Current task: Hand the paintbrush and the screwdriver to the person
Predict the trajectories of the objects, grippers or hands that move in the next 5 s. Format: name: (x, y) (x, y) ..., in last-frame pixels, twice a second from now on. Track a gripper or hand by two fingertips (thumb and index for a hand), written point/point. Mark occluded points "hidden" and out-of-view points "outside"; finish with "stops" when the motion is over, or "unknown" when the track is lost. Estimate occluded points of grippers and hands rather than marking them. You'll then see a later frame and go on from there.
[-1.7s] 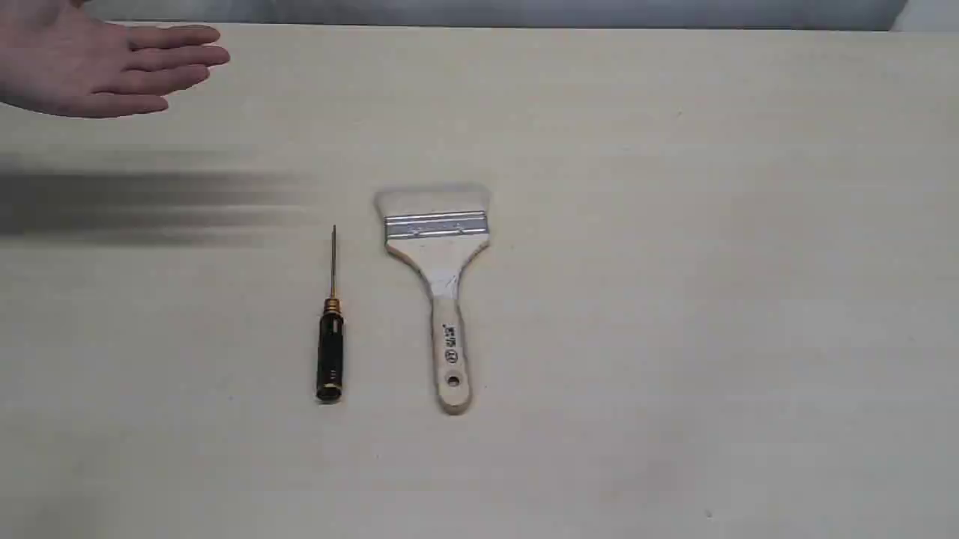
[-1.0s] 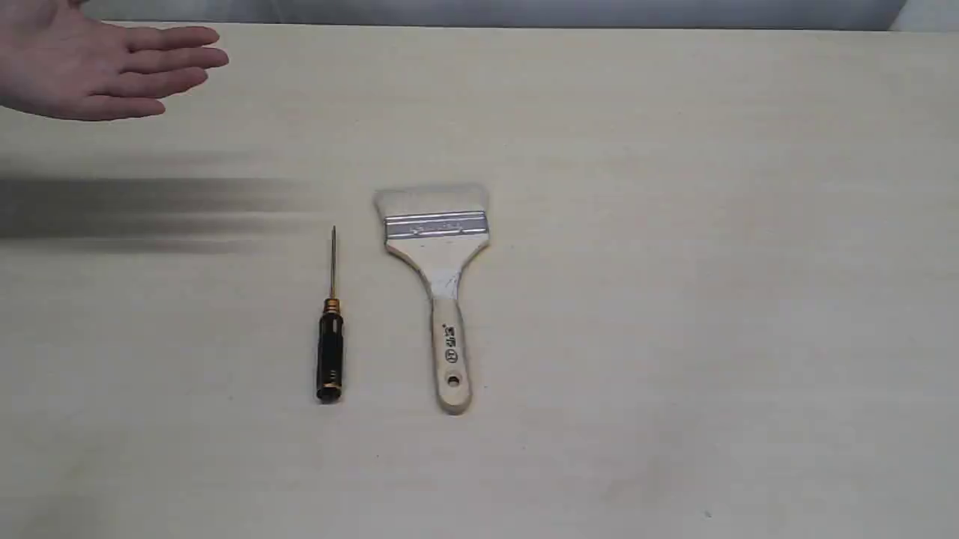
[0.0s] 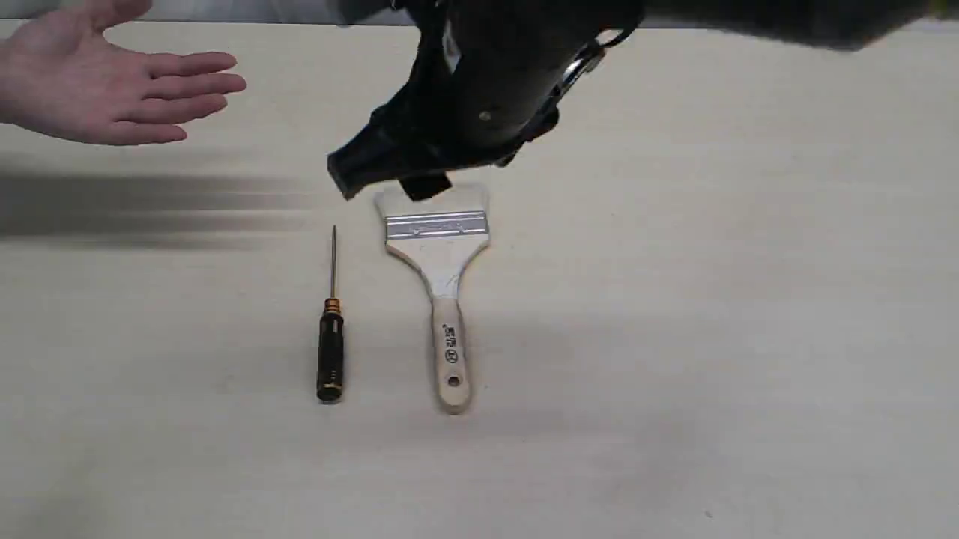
wide wooden paintbrush: (442, 287) (442, 287) (442, 287) (426, 282) (402, 225) (284, 101) (158, 94) (69, 181) hidden hidden hidden
black robot gripper: (420, 198)/(502, 163) (415, 249)/(493, 218) (411, 300)/(483, 273) (413, 311)/(461, 294) (406, 255)/(440, 245) (284, 133)/(323, 125) (206, 90)/(266, 76) (204, 117)/(294, 94) (281, 214)/(354, 182) (307, 289)/(363, 261) (313, 352)/(357, 331)
human hand: (150, 3)/(237, 60) (157, 21)/(241, 82) (165, 39)/(245, 104) (174, 61)/(252, 129) (176, 87)/(248, 152) (199, 104)/(269, 164) (187, 110)/(236, 190) (140, 114)/(155, 227) outside outside (235, 12)/(304, 79)

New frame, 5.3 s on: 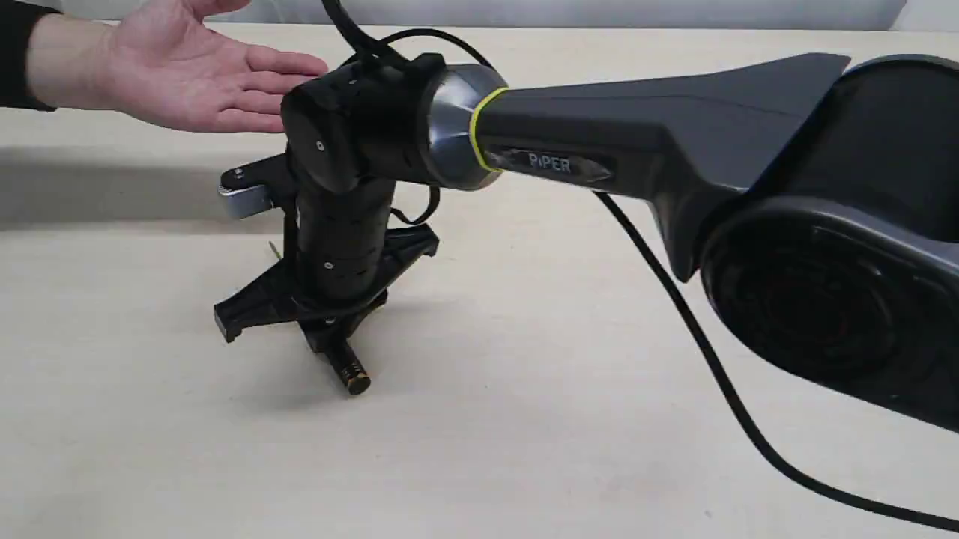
black-handled screwdriver: (319, 322) (258, 322) (94, 94) (150, 123) (183, 141) hidden hidden hidden hidden hidden hidden
black robot gripper: (318, 350)/(346, 334) (259, 353)/(292, 335) (76, 112)/(126, 102) (153, 152)/(195, 137) (199, 175)/(237, 159) outside outside outside outside outside outside
human hand: (249, 0)/(327, 67) (247, 3)/(312, 76) (256, 54)/(325, 129) (238, 71)/(312, 154) (228, 81)/(304, 169) outside outside outside outside outside outside

